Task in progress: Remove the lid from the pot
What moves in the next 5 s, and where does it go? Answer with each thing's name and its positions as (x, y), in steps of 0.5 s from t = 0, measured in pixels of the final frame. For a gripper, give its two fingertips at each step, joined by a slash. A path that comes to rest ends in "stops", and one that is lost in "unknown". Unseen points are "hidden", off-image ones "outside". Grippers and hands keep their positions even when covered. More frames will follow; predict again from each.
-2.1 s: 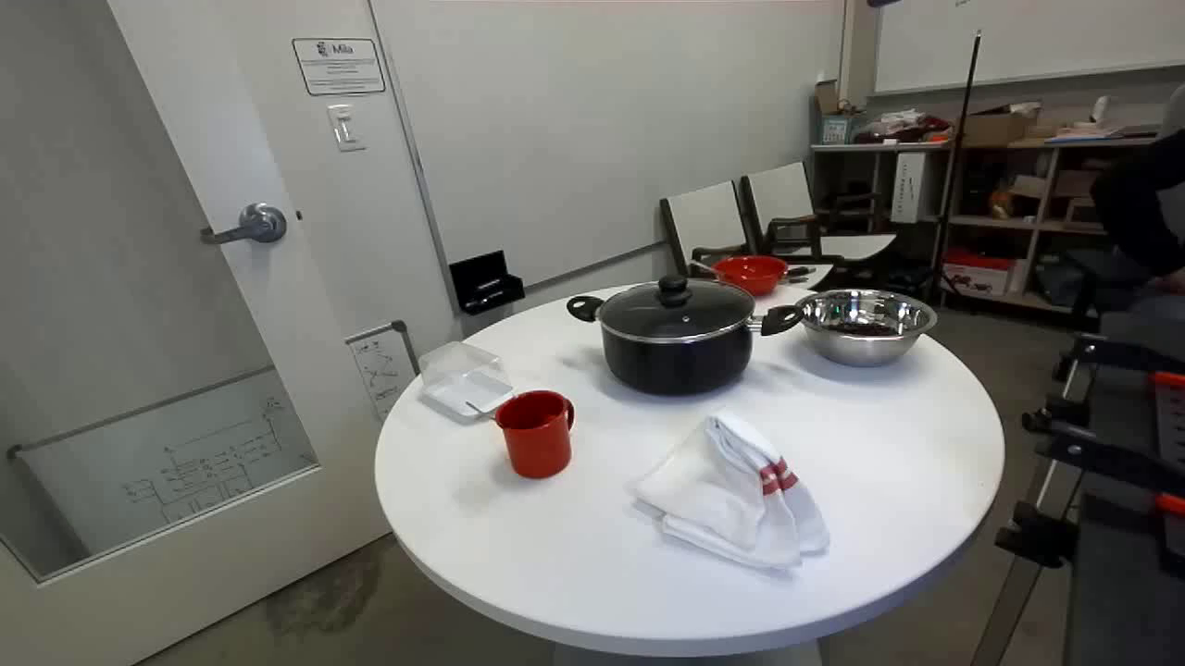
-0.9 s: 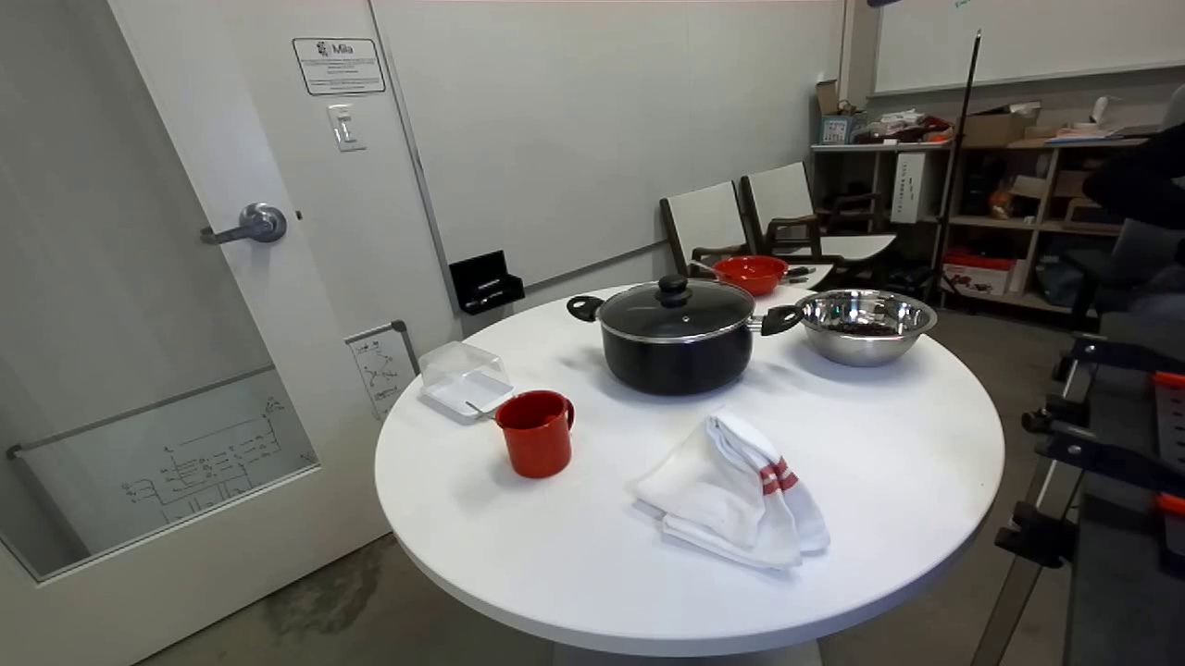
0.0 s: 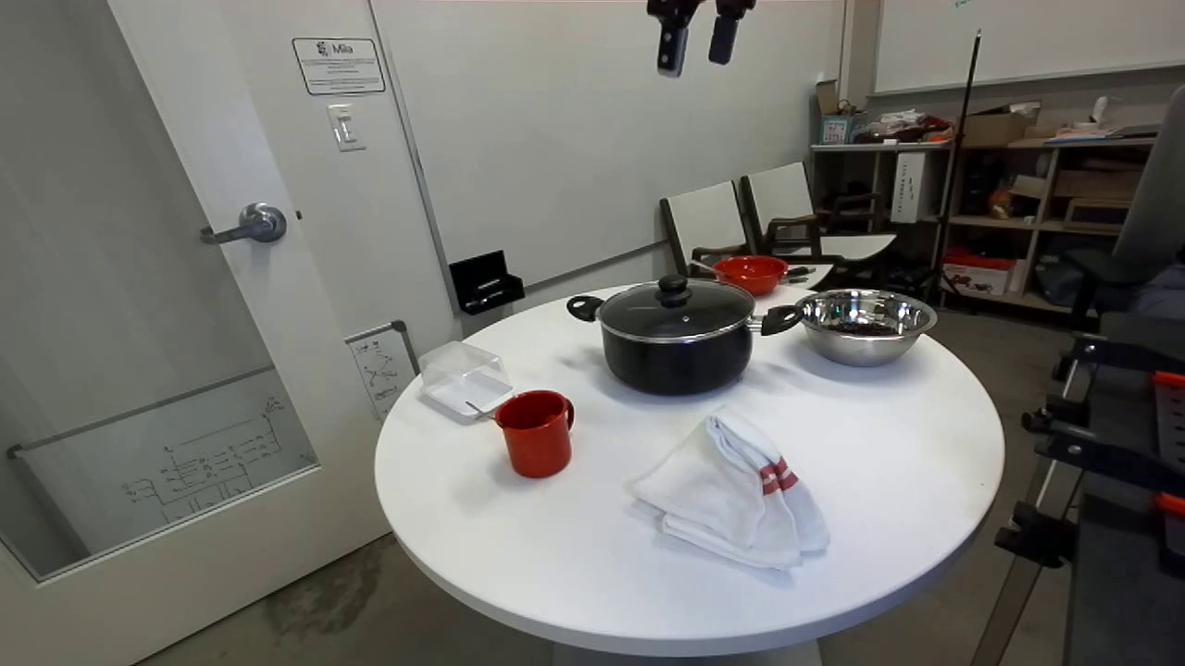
gripper: (713, 61)/(666, 74) (729, 163)/(673, 178) (721, 210)/(666, 219) (701, 238)/(647, 243) (696, 243)/(642, 248) (699, 243)/(644, 248) (697, 253)/(643, 260) (698, 265)/(644, 273) (696, 278)/(643, 287) (693, 288)/(640, 297) (689, 272)/(635, 281)

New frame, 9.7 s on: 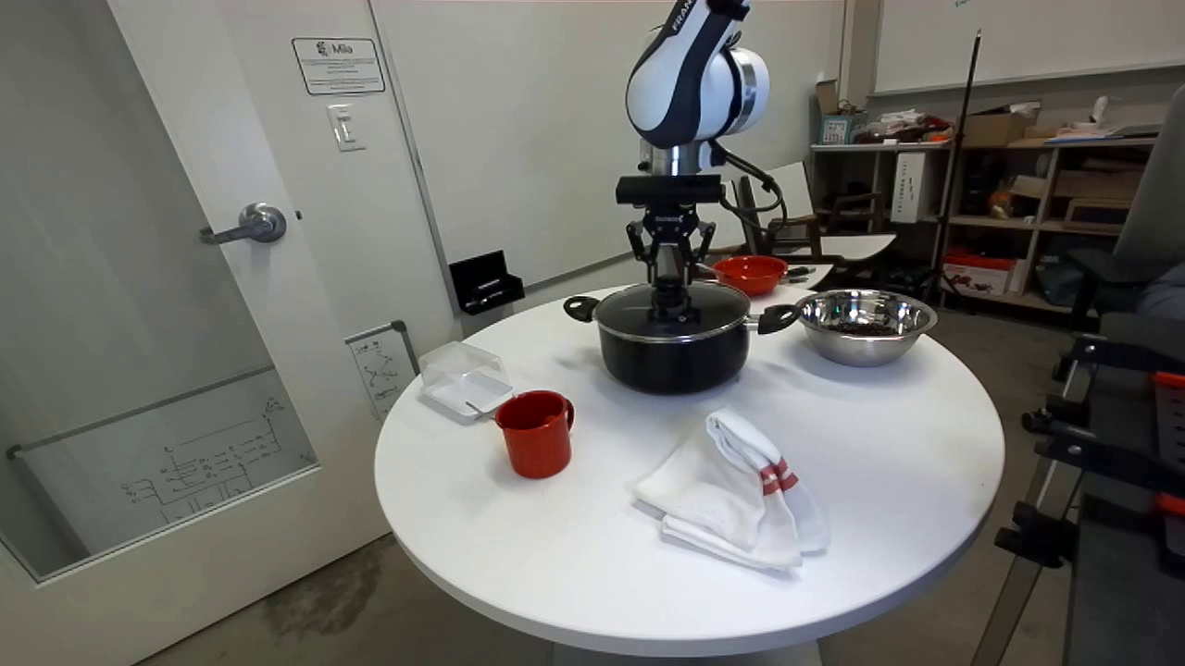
glass pot lid with black knob: (672, 309) (672, 309) (674, 309) (671, 306) (655, 293) (636, 285) (607, 296) (590, 296) (601, 311) (623, 324) (642, 336)
gripper: (685, 287)/(657, 286) (686, 287)/(658, 286) (687, 287)/(660, 287) (684, 283)/(657, 283) (669, 257)/(641, 258) (647, 259)/(618, 261) (617, 271)/(587, 275) (603, 269)/(572, 274) (605, 279)/(575, 284) (629, 289)/(598, 295) (643, 311)/(612, 320)

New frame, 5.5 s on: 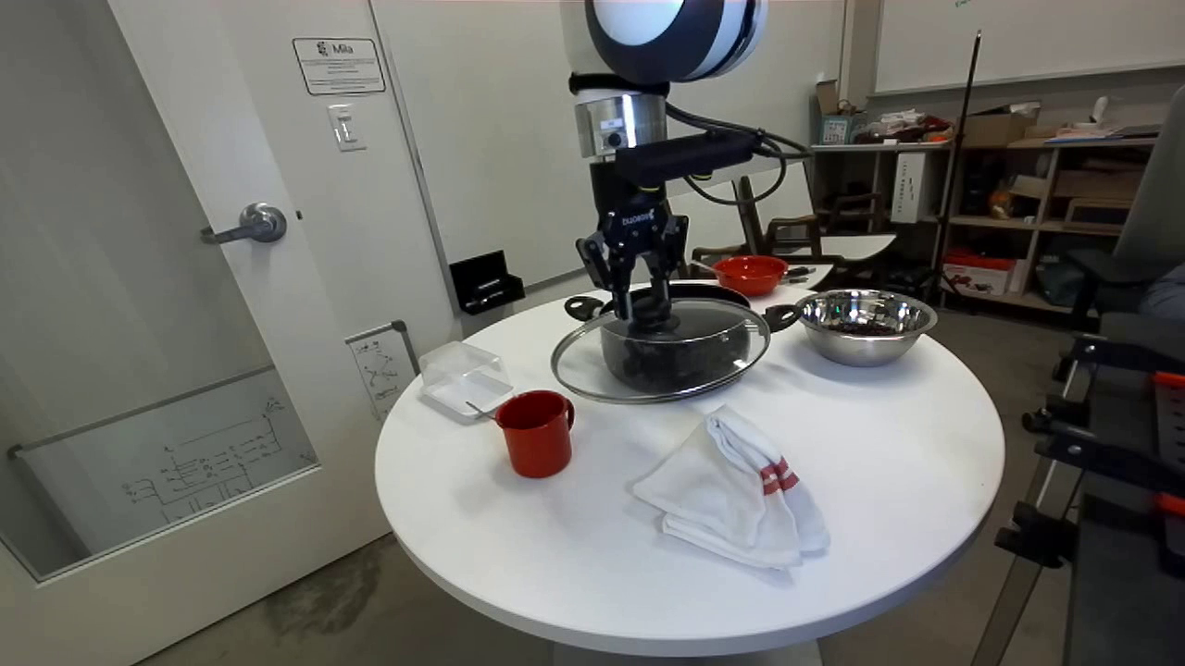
glass pot lid with black knob: (659, 348) (666, 351) (678, 369) (696, 394) (717, 416) (730, 437) (732, 464) (732, 479) (731, 487) stops
gripper: (658, 310)/(628, 322) (665, 313)/(636, 325) (670, 321)/(641, 334) (689, 350)/(659, 365) (706, 364)/(678, 381) (718, 384)/(690, 403) (721, 414)/(694, 434) (724, 432)/(699, 454) (714, 435)/(690, 457) (716, 445)/(693, 467) (729, 441)/(693, 475)

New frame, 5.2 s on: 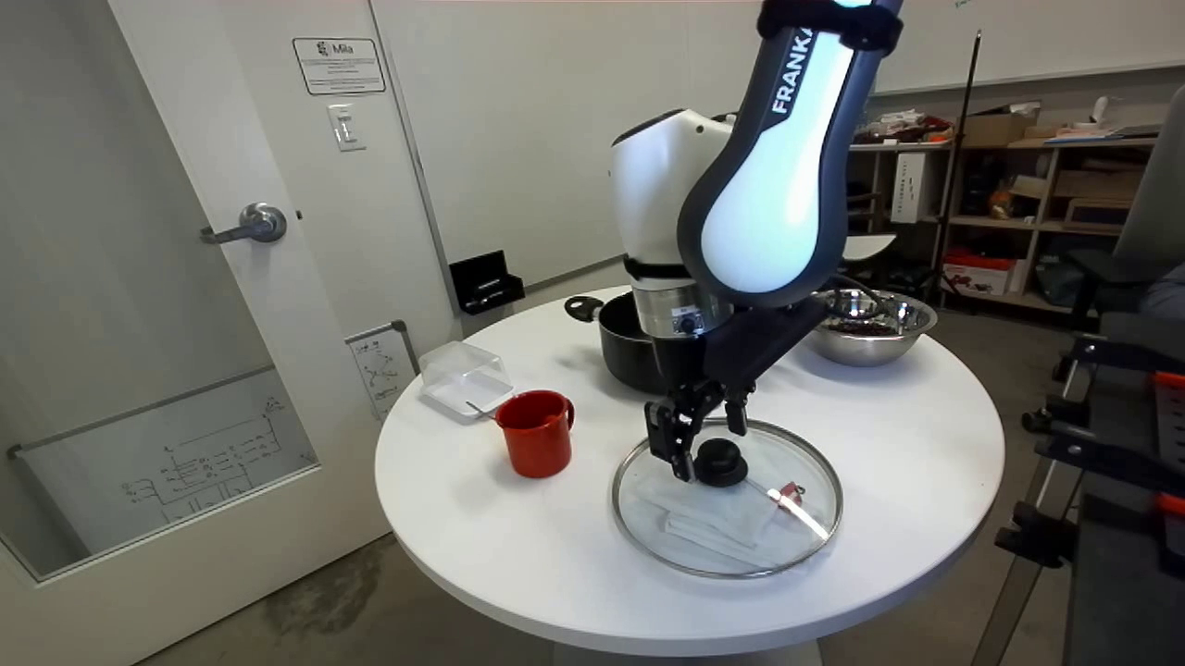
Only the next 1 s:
gripper: (734, 435)/(688, 478) (721, 413)/(666, 453) (722, 301)/(661, 330)

